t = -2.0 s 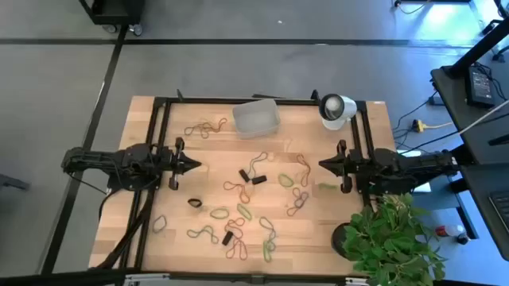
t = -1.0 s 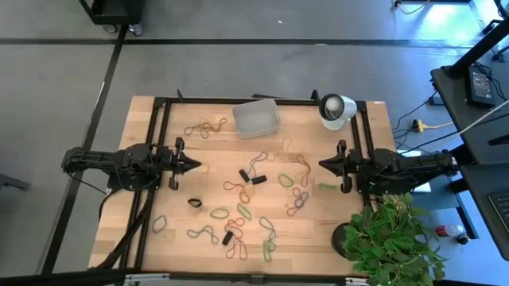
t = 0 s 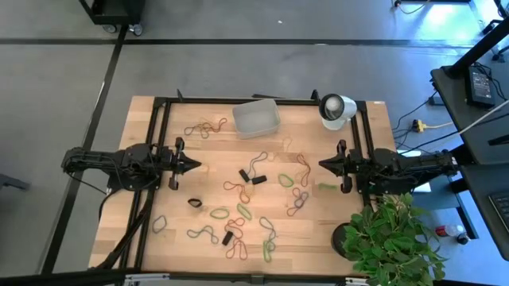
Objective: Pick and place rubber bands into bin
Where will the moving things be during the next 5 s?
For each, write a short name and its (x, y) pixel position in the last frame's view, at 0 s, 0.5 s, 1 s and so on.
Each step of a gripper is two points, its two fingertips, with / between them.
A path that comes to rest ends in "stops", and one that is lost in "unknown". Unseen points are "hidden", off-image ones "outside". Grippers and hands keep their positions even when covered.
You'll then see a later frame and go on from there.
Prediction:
green rubber band: (285, 180) (285, 180) (285, 180) (285, 180) hidden hidden hidden hidden hidden hidden (250, 122)
robot's right gripper: (319, 164)/(319, 163) (325, 159)/(325, 159) (294, 146)/(294, 146) (289, 172)/(291, 167) (286, 181)/(288, 177) (287, 167)/(287, 167) (266, 121)/(266, 121) (253, 117)/(253, 117) (253, 120)/(259, 116) (263, 117)/(266, 115) (280, 155)/(281, 155)

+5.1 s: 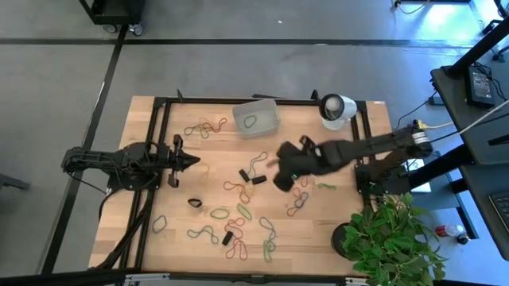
robot's left gripper: (201, 160)/(201, 160) (215, 159)/(215, 159) (227, 147)/(228, 147) (216, 154)/(221, 157) (208, 168)/(214, 170) (207, 176)/(208, 176) (218, 157)/(218, 157) (257, 124)/(258, 124) (261, 112)/(261, 112) (257, 115)/(258, 116) (256, 112)/(260, 117)
robot's right gripper: (282, 163)/(282, 163) (296, 172)/(296, 172) (299, 171)/(299, 171) (300, 171)/(300, 171) (300, 172)/(300, 172) (300, 172)/(300, 171) (299, 168)/(299, 168) (299, 168)/(299, 168) (299, 168)/(299, 168) (299, 160)/(299, 160) (299, 157)/(299, 157)

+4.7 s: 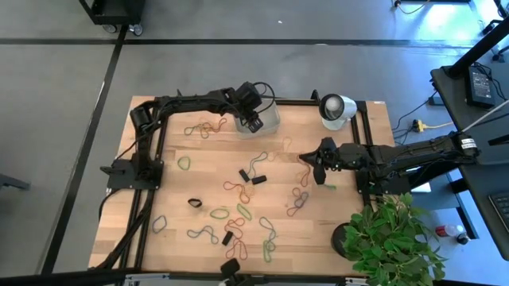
red rubber band: (304, 170) (304, 170) (304, 170) (304, 170) (304, 170) (304, 170) (304, 170) hidden hidden (277, 131) (268, 125)
robot's left gripper: (256, 115)/(258, 118) (261, 112)/(264, 117) (247, 125)/(252, 130) (227, 159)/(232, 163) (211, 159)/(214, 163) (199, 152)/(202, 158) (199, 153)/(202, 159) (199, 150)/(201, 155) (198, 145)/(201, 150) (197, 140)/(201, 145) (196, 137)/(201, 141)
robot's right gripper: (299, 157)/(299, 157) (299, 157)/(299, 157) (297, 160)/(298, 155) (294, 156)/(297, 149) (291, 169)/(297, 164) (303, 181)/(309, 179) (308, 182)/(310, 182) (311, 175)/(312, 175) (289, 137)/(289, 137) (258, 107)/(258, 107) (258, 115)/(261, 113)

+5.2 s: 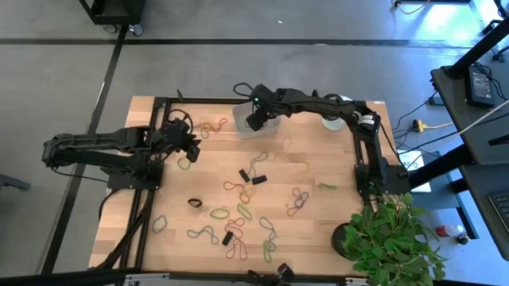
robot's left gripper: (197, 137)/(201, 141) (200, 146)/(204, 151) (199, 164)/(200, 170) (178, 200)/(178, 207) (165, 216)/(165, 223) (161, 221)/(161, 227) (159, 223)/(159, 224) (157, 219)/(157, 225) (155, 225)/(155, 226) (173, 228)/(173, 228) (199, 211)/(199, 211)
robot's right gripper: (259, 115)/(264, 111) (276, 128)/(283, 123) (291, 172)/(298, 169) (298, 188)/(304, 182) (301, 196)/(305, 189) (302, 200)/(306, 193) stops

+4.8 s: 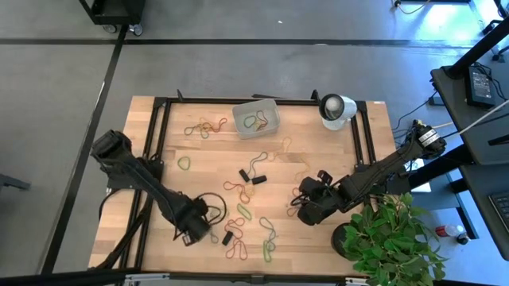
robot's left gripper: (187, 222)/(187, 222) (216, 187)/(216, 187) (245, 145)/(245, 145) (248, 112)/(248, 112) (247, 115)/(248, 117) (240, 108)/(244, 112) (220, 142)/(223, 145) (211, 153)/(213, 156) stops
robot's right gripper: (299, 200)/(303, 192) (298, 201)/(302, 193) (291, 202)/(292, 199) (279, 178)/(281, 177) (275, 169)/(277, 168) (275, 163)/(277, 161) (274, 159)/(275, 156) (267, 180)/(266, 172) (259, 182)/(259, 175) (262, 184)/(262, 179) (253, 147)/(253, 147)

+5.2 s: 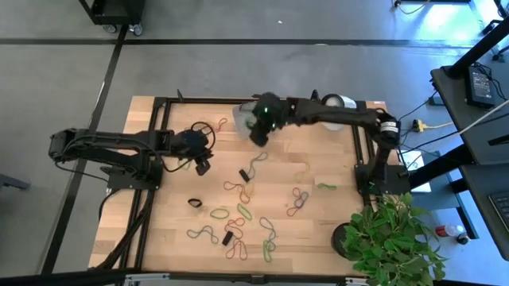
robot's left gripper: (212, 152)/(214, 155) (209, 142)/(211, 144) (208, 138)/(210, 140) (209, 140)/(211, 142) (207, 137)/(211, 141) (202, 119)/(209, 123) (199, 118)/(206, 120) (200, 120)/(202, 121) (210, 117)/(210, 117) (217, 102)/(217, 102) (245, 96)/(245, 96)
robot's right gripper: (255, 126)/(255, 126) (263, 113)/(264, 113) (265, 112)/(269, 108) (263, 111)/(268, 106) (276, 149)/(277, 147) (290, 169)/(291, 167) (290, 167)/(291, 165) (290, 167)/(291, 165) (289, 165)/(290, 163) (285, 160)/(286, 157) (283, 158)/(284, 156)

